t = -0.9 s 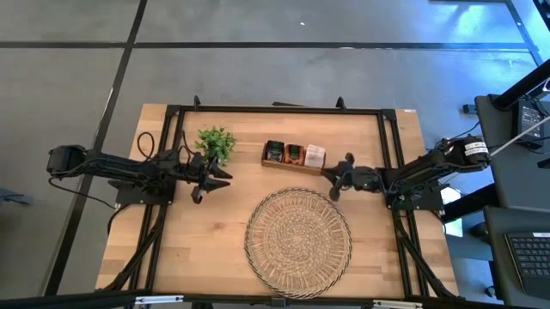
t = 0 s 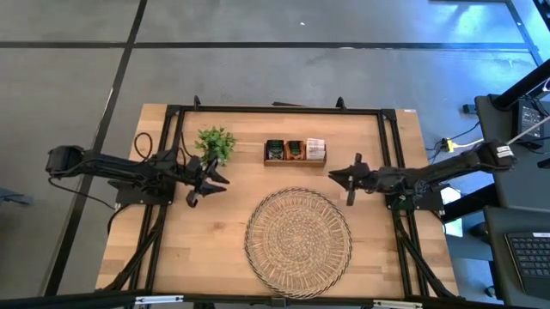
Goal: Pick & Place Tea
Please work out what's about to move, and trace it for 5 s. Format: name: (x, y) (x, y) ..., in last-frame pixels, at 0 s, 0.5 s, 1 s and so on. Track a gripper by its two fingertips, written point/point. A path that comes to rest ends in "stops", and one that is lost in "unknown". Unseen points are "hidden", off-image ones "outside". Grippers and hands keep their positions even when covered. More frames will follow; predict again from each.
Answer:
robot's left gripper: (230, 184)/(227, 190) (224, 179)/(222, 185) (219, 176)/(217, 182) (217, 176)/(215, 182) (217, 175)/(216, 181) (218, 163)/(218, 168) stops
robot's right gripper: (328, 176)/(328, 173) (335, 169)/(336, 166) (341, 169)/(342, 167) (343, 176)/(343, 173) (342, 188)/(342, 185) (342, 187)/(342, 184) (343, 175)/(343, 172) stops

